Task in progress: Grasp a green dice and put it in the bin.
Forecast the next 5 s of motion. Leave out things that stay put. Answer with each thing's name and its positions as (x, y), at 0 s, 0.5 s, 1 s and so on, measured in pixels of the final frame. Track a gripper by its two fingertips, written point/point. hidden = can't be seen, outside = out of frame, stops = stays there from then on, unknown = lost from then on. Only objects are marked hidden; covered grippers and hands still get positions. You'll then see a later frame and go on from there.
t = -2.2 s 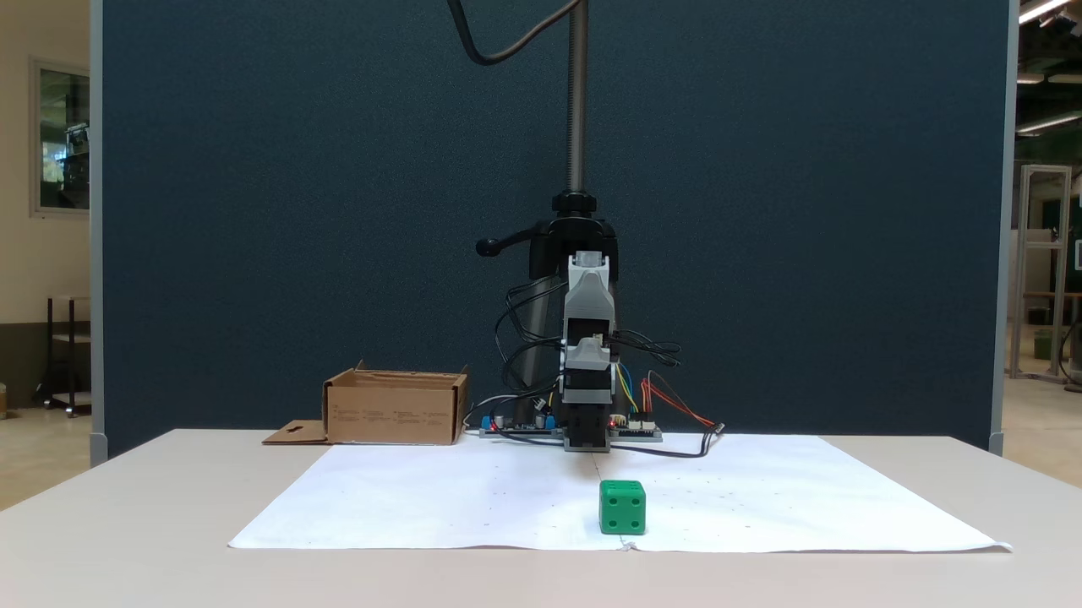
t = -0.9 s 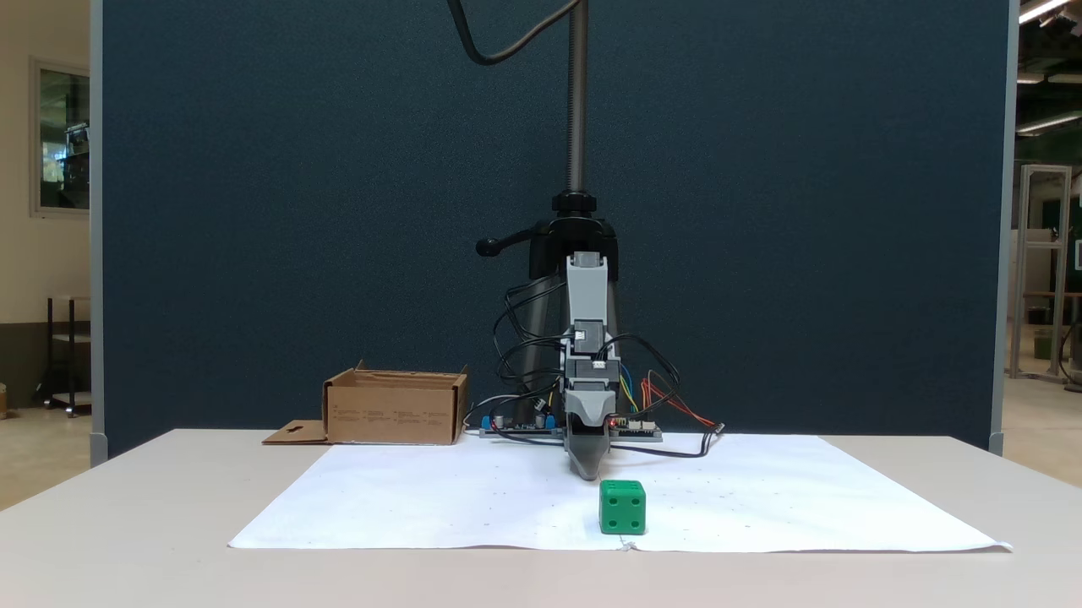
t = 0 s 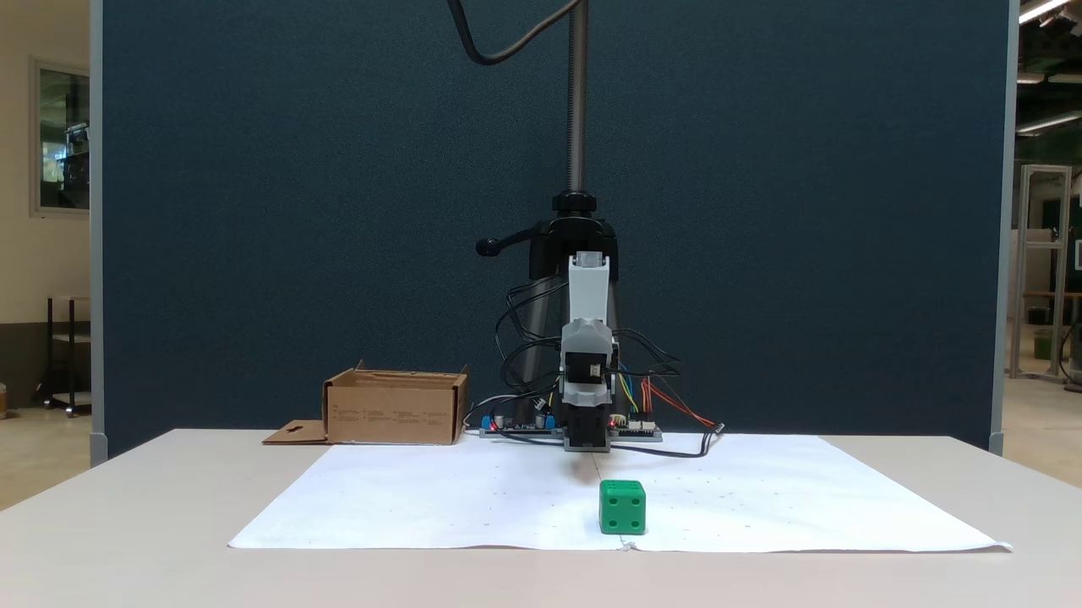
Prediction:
grey robot gripper: (588, 326)/(588, 333) (588, 323)/(588, 330) (588, 310)/(588, 317) (591, 275)/(591, 286) (600, 309)/(600, 331) (602, 341)/(602, 350) (602, 354)/(602, 362) (600, 384)/(600, 387) (603, 409)/(603, 406) (619, 420)/(616, 416) (627, 441)/(623, 434)

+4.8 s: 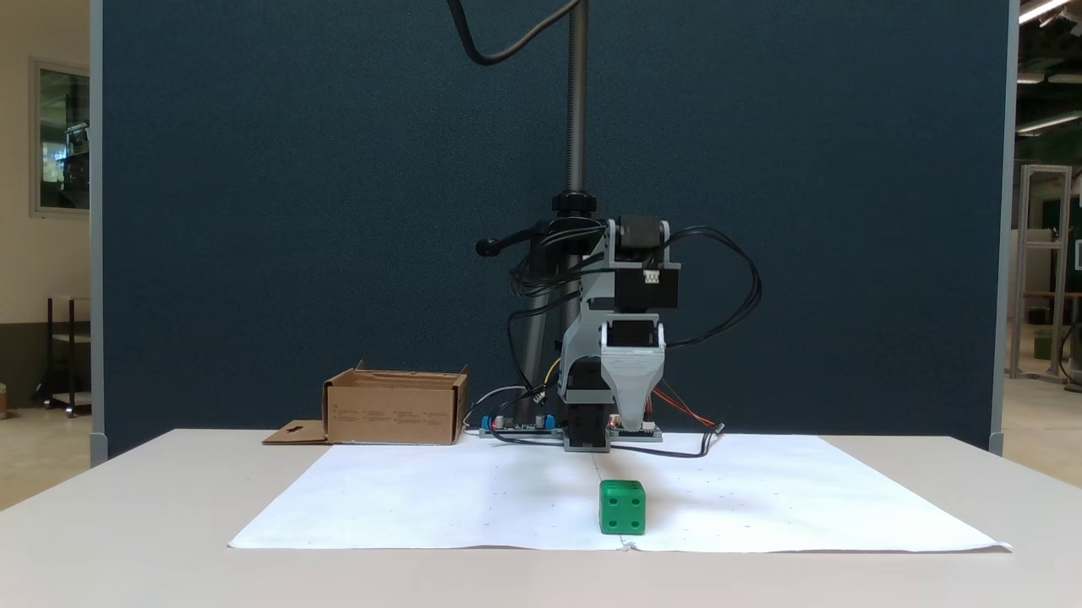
green dice: (622, 507) (622, 507) (622, 507) (622, 507) (622, 507) (622, 507) (621, 507) (621, 507) (617, 478) (598, 412) (531, 358)
grey robot gripper: (632, 429)/(627, 424) (622, 460)/(619, 450) (620, 496)/(617, 479) (613, 520)/(612, 500) (612, 527)/(611, 507) (613, 531)/(611, 511) (615, 532)/(613, 514) (617, 533)/(615, 516) (613, 503)/(612, 490) (591, 432)/(593, 429) (515, 371)/(533, 376)

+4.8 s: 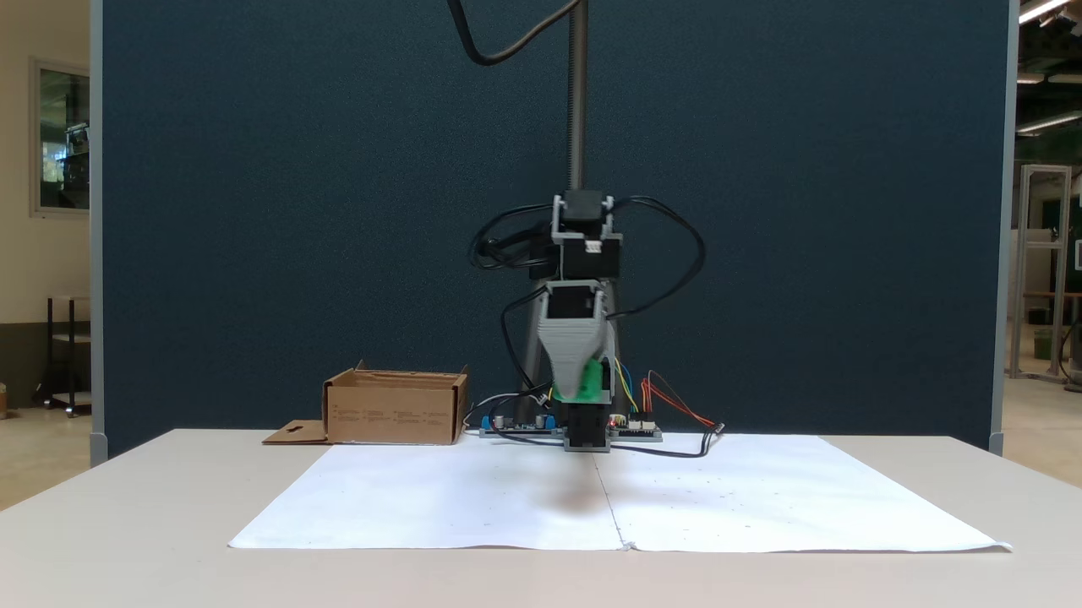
green dice: (576, 378) (462, 328) (399, 316) hidden hidden hidden hidden hidden hidden hidden hidden
grey robot gripper: (568, 393)/(573, 397) (435, 336)/(472, 345) (370, 321)/(414, 333) (366, 338)/(416, 348) (362, 356)/(418, 363) (358, 352)/(417, 363) (371, 312)/(426, 338) (428, 284)/(472, 322) (513, 303)/(534, 342) (589, 333)/(587, 380) (599, 349)/(594, 409)

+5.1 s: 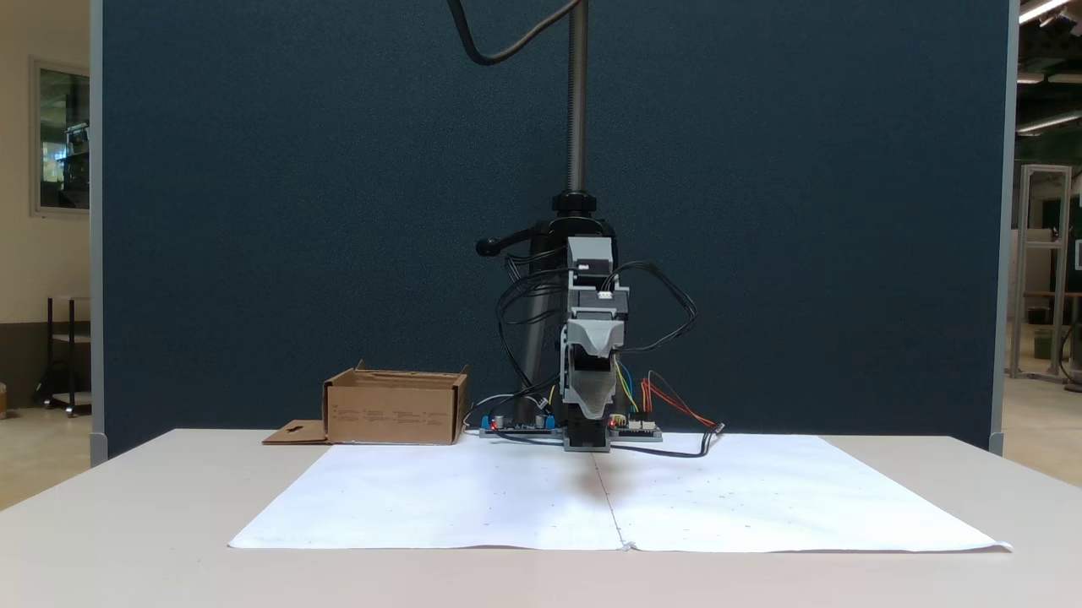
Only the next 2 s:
grey robot gripper: (598, 353)/(593, 415) (597, 378)/(592, 446) (591, 329)/(590, 359) (590, 297)/(590, 305) (592, 294)/(593, 301)

